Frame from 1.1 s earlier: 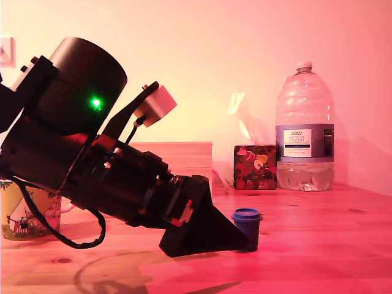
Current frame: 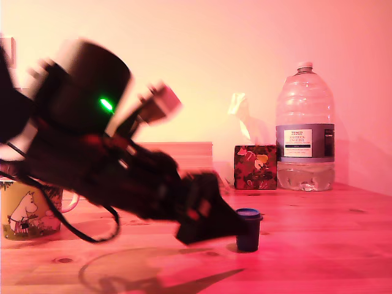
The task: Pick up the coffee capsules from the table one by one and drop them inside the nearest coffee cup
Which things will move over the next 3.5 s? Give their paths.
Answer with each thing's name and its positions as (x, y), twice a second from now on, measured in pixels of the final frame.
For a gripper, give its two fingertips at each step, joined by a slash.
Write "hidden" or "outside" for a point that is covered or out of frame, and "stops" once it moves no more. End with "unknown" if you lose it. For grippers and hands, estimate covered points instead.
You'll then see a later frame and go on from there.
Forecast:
blue coffee capsule: (247, 230) (247, 230) (246, 228) (245, 226) (243, 224) (211, 160) (174, 129) (135, 113)
black robot gripper: (247, 230)/(232, 221) (268, 243)/(239, 227) (273, 246)/(242, 230) (268, 243)/(244, 231) (263, 241)/(245, 231) (229, 178)/(213, 168) (193, 144)/(177, 136) (154, 128)/(138, 121)

